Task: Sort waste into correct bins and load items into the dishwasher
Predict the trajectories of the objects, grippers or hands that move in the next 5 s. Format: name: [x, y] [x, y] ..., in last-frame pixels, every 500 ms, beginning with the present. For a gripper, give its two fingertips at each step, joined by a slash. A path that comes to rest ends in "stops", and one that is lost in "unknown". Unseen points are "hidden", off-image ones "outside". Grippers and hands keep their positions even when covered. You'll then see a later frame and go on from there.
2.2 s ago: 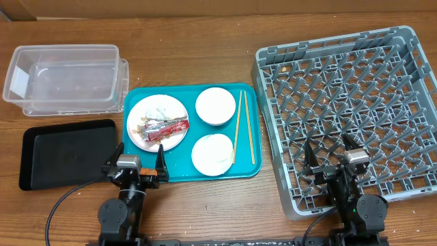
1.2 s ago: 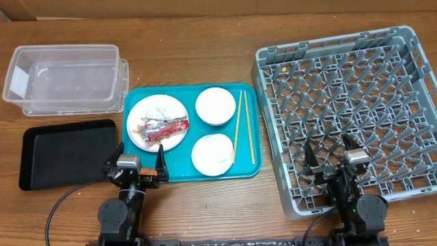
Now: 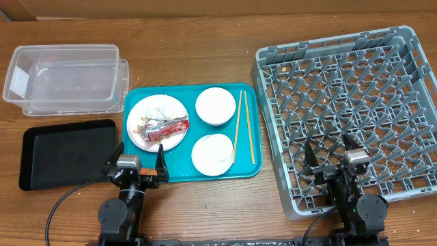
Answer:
robot's left gripper: [124, 144]/[161, 145] [124, 144]/[161, 145] [124, 144]/[161, 145] [124, 144]/[161, 145] [124, 144]/[161, 145] [124, 146]/[160, 147] [118, 146]/[156, 146] [119, 120]/[158, 121] [143, 113]/[175, 125] [158, 125]/[180, 137] [162, 130]/[172, 136]
robot's right gripper: [305, 144]/[342, 136] [305, 144]/[342, 136] [305, 144]/[342, 136] [305, 143]/[342, 136] [305, 143]/[342, 136] [310, 144]/[346, 140] [319, 136]/[358, 135] [319, 130]/[358, 132] [324, 130]/[364, 134] stops

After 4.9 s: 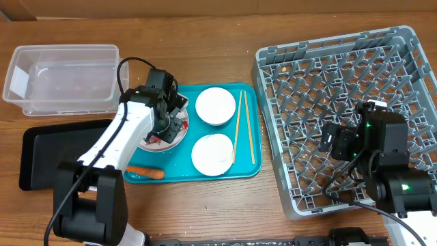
red foil wrapper: [165, 130] [152, 107] [140, 84] [127, 61] [115, 74] [103, 87] [102, 83] [102, 83] hidden [102, 83] [102, 83]
crumpled white napkin: hidden hidden hidden [156, 115] [156, 115] [156, 115] [156, 115] [158, 117] [152, 94] [123, 83] [85, 86]
robot's left gripper: [161, 129]/[172, 135] [165, 135]/[167, 136] [165, 129]/[165, 129] [121, 73]/[121, 73] [93, 80]/[106, 78] [115, 85]/[149, 84] [144, 115]/[167, 114] [158, 123]/[159, 123] [153, 101]/[153, 101] [106, 75]/[106, 75] [67, 81]/[92, 70]

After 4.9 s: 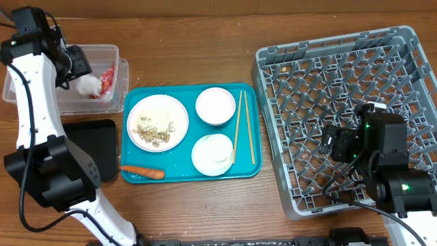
crumpled white napkin: [89, 85] [70, 92] hidden hidden [70, 92] stops
white cup: [218, 148] [218, 148] [218, 148] [218, 148] [218, 148] [216, 146] [218, 116] [254, 109] [262, 109] [271, 109] [278, 106]
robot's left gripper: [68, 77]/[90, 68] [83, 83]/[114, 73] [123, 107]/[154, 104] [154, 127]/[188, 127] [191, 139]/[212, 139] [205, 148]/[205, 148] [208, 116]/[208, 116] [241, 107]/[242, 107] [261, 110]/[261, 110] [262, 108]/[263, 108] [251, 111]/[260, 109]
robot's right gripper: [323, 135]/[362, 139] [323, 135]/[362, 139] [323, 138]/[362, 142] [323, 138]/[362, 142] [323, 138]/[362, 142] [323, 138]/[362, 142] [319, 117]/[356, 122] [272, 126]/[282, 110] [273, 129]/[278, 109] [275, 126]/[277, 113] [274, 120]/[280, 109]

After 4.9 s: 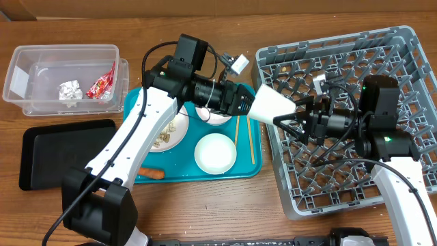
white cup: [272, 106] [301, 105] [401, 133] [401, 141] [401, 148] [401, 154] [401, 154] [401, 154] hidden hidden [401, 154]
white bowl: [215, 154] [215, 154] [215, 154] [215, 154] [215, 154] [215, 154] [215, 154] [224, 145] [267, 104] [310, 63] [425, 41]
robot's left gripper: [258, 110]/[264, 109] [183, 107]/[200, 103] [140, 107]/[165, 102] [139, 108]/[164, 103] [137, 110]/[167, 105] [131, 117]/[167, 111] [125, 119]/[161, 113] stops
robot's right gripper: [274, 122]/[278, 110] [303, 117]/[318, 117] [392, 142]/[412, 157] [395, 149]/[417, 169] [381, 136]/[403, 158] [307, 107]/[330, 110] [232, 142]/[252, 134] [234, 152]/[240, 151] [239, 151]/[239, 151] [330, 72]/[330, 72] outside

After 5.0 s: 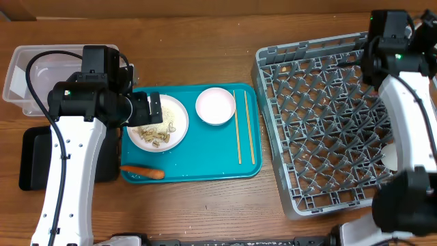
white bowl: [425, 41] [415, 70] [384, 90] stops
pale pink bowl: [215, 106] [215, 106] [215, 106] [215, 106] [215, 106] [223, 100] [266, 55] [375, 53] [382, 72] [378, 76] [371, 79]
robot's right gripper: outside [413, 85]/[415, 86] [354, 83]/[389, 87] [246, 79]/[274, 74] [220, 107]/[243, 103] [235, 111]/[235, 111] [288, 63]/[288, 63] [400, 64]/[400, 64] [381, 91]/[381, 91] [380, 92]/[380, 93] [351, 96]/[359, 98]

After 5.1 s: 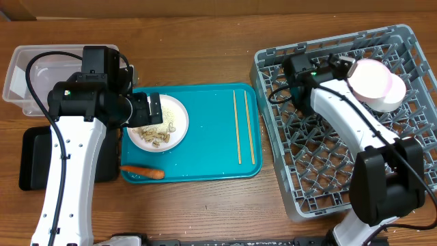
pale pink bowl: [369, 80] [367, 85] [365, 86] [366, 82] [372, 70] [379, 58] [352, 68] [324, 81] hidden [314, 90] [314, 91]
robot's left gripper: [125, 120]/[161, 113] [125, 120]/[161, 113] [125, 120]/[161, 113] [125, 120]/[161, 113] [125, 120]/[161, 113] [125, 120]/[161, 113] [125, 121]/[161, 114] [125, 122]/[161, 115] [124, 123]/[161, 116] [138, 115]/[174, 109] [169, 126]/[199, 123]
robot's right gripper: [343, 99]/[352, 101] [337, 102]/[350, 105] [383, 80]/[399, 91] [374, 97]/[374, 97] [424, 69]/[424, 69] [379, 76]/[380, 76] [352, 85]/[354, 86] [315, 104]/[334, 103] [259, 99]/[290, 97] [256, 113]/[283, 113] [322, 110]/[351, 122]

